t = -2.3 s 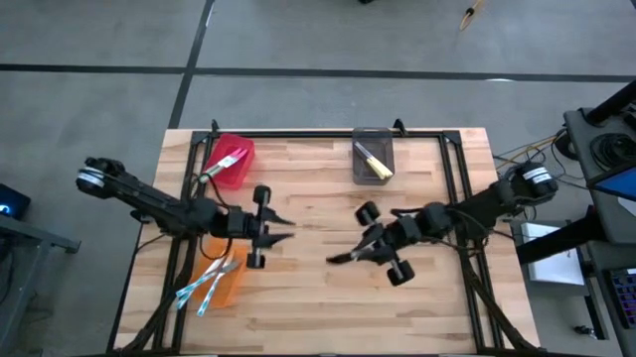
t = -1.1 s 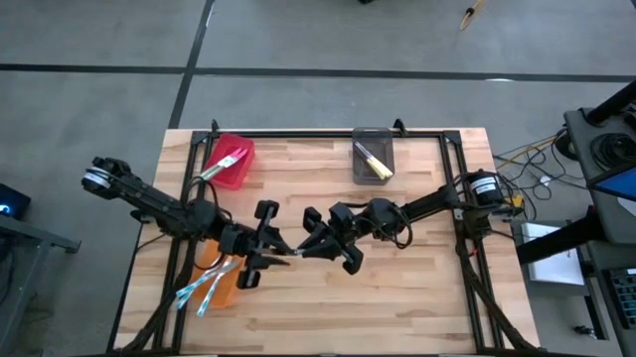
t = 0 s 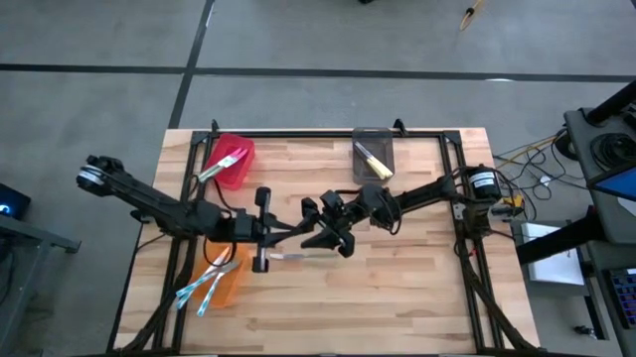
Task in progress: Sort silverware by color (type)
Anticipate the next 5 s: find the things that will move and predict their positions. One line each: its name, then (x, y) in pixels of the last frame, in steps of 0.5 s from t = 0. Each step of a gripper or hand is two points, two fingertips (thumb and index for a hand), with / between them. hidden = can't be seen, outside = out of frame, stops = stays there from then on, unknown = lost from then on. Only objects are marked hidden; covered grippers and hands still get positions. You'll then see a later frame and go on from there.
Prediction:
green-handled knife: (303, 256) (302, 254) (301, 252) (298, 253) (296, 253) (295, 250) (302, 231) (324, 202) (333, 202) (333, 205) (335, 208)
robot's left gripper: (301, 231)/(301, 231) (295, 243)/(295, 243) (293, 252)/(293, 252) (293, 253)/(293, 253) (293, 245)/(293, 245) (282, 222)/(282, 222) (267, 228)/(267, 228) (260, 219)/(260, 219) (271, 223)/(271, 229) (314, 199)/(309, 224) (334, 196)/(329, 219)
robot's right gripper: (301, 244)/(291, 234) (311, 257)/(307, 248) (324, 252)/(322, 239) (307, 257)/(305, 245) (308, 256)/(308, 254) (300, 255)/(299, 253) (305, 233)/(304, 231) (338, 198)/(336, 196) (335, 202)/(333, 199) (336, 207)/(334, 204) (337, 210)/(334, 207)

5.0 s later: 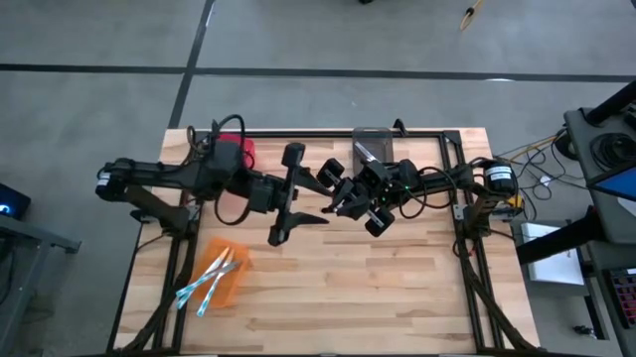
green-handled knife: (335, 208) (335, 209) (335, 209) (333, 203) (325, 197) (317, 187) (309, 177) (296, 155) (267, 133) (247, 134) (245, 141)
robot's left gripper: (334, 196)/(329, 219) (338, 199)/(335, 213) (336, 210)/(336, 210) (332, 202)/(332, 202) (319, 191)/(319, 191) (310, 182)/(310, 182) (304, 170)/(304, 170) (300, 150)/(300, 150) (263, 118)/(263, 118) (237, 127)/(237, 127) (232, 133)/(232, 133)
robot's right gripper: (337, 210)/(334, 207) (337, 211)/(335, 209) (338, 211)/(334, 206) (337, 209)/(328, 201) (327, 201)/(319, 192) (322, 195)/(315, 187) (306, 185)/(301, 176) (291, 169)/(292, 160) (291, 161)/(295, 153) (292, 165)/(295, 157) (292, 168)/(295, 160)

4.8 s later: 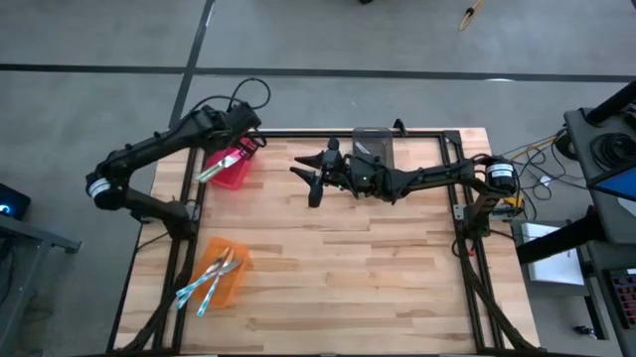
green-handled knife: (245, 139) (243, 145) (246, 154) (279, 191) (306, 214) (307, 217) (308, 217) (309, 216) (313, 228) (321, 229) (323, 229)
robot's left gripper: (232, 131)/(232, 131) (226, 134)/(226, 134) (223, 137)/(223, 137) (261, 168)/(261, 168) (271, 204)/(271, 204) (286, 226)/(286, 226) (289, 225)/(289, 225) (289, 224)/(289, 224) (289, 224)/(289, 224) (290, 229)/(290, 229) (307, 234)/(307, 234)
robot's right gripper: (292, 167)/(295, 159) (293, 170)/(296, 162) (293, 171)/(296, 164) (294, 195)/(295, 185) (320, 212)/(321, 199) (323, 216)/(322, 204) (320, 216)/(320, 204) (318, 220)/(318, 213) (314, 228)/(314, 226) (325, 218)/(325, 218) (337, 214)/(337, 214)

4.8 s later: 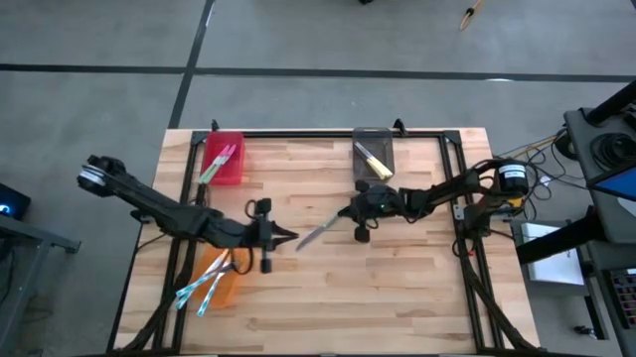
green-handled knife: (323, 229) (323, 229) (325, 250) (326, 249) (327, 249) (325, 248) (322, 241) (326, 228) (341, 219) (320, 224) (303, 227)
robot's left gripper: (298, 235)/(298, 235) (310, 238)/(310, 238) (306, 240)/(306, 240) (312, 258)/(312, 258) (309, 260)/(309, 260) (308, 259)/(308, 259) (305, 248)/(305, 248) (272, 206)/(272, 206) (274, 209)/(274, 214) (303, 218)/(302, 239) (303, 227)/(303, 231)
robot's right gripper: (336, 216)/(336, 216) (338, 218)/(338, 217) (339, 234)/(339, 234) (335, 243)/(335, 242) (332, 246)/(330, 240) (335, 251)/(331, 244) (334, 253)/(333, 251) (330, 225)/(329, 223) (343, 224)/(340, 222) (316, 225)/(312, 224) (312, 229)/(309, 227)

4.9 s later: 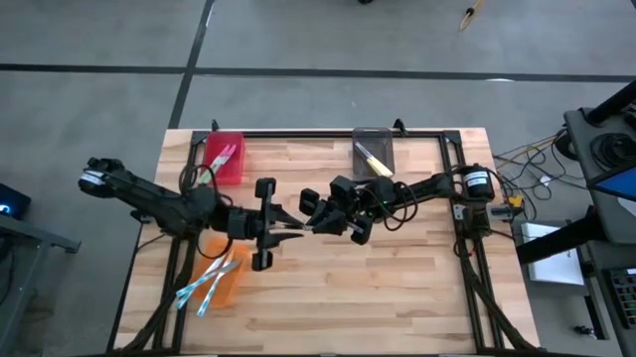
green-handled knife: (303, 227) (301, 226) (299, 225) (269, 196) (227, 153) (228, 153) (221, 159) (212, 165) stops
robot's left gripper: (303, 225)/(303, 233) (312, 226)/(311, 238) (313, 228)/(312, 230) (296, 196)/(296, 198) (231, 139)/(232, 140) (228, 140)/(229, 141) (223, 152)/(224, 153) (210, 164)/(211, 165) (213, 166)/(214, 167) (209, 164)/(211, 166) (207, 164)/(208, 166)
robot's right gripper: (312, 229)/(309, 227) (310, 226)/(307, 224) (310, 227)/(307, 225) (313, 221)/(299, 214) (308, 225)/(299, 217) (340, 227)/(329, 216) (361, 223)/(350, 211) stops

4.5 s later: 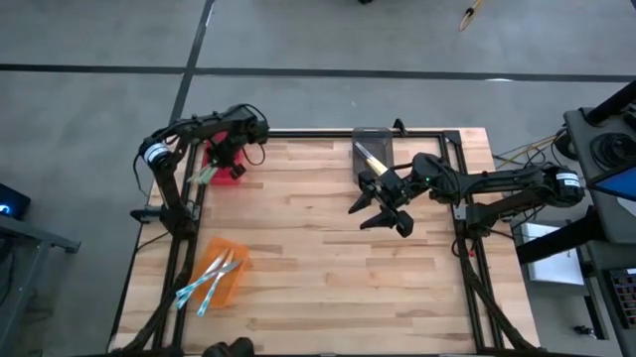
human hand: outside outside outside (237, 52)/(232, 58) (311, 36)/(305, 41) (384, 20)/(378, 24) (442, 7)/(436, 10) outside outside outside outside
robot's left gripper: (209, 164)/(211, 166) (207, 164)/(208, 166) (207, 164)/(208, 166) (206, 164)/(208, 166) (205, 160)/(212, 167) (262, 179)/(266, 189) (251, 206)/(251, 211) (245, 195)/(245, 195) (242, 195)/(242, 195) (253, 208)/(253, 208) (252, 199)/(252, 199)
robot's right gripper: (359, 226)/(349, 213) (359, 226)/(349, 213) (359, 226)/(349, 213) (359, 226)/(349, 213) (360, 226)/(349, 214) (360, 228)/(351, 214) (383, 222)/(376, 207) (397, 203)/(392, 188) (409, 212)/(404, 198) (403, 212)/(401, 198) (395, 206)/(396, 197)

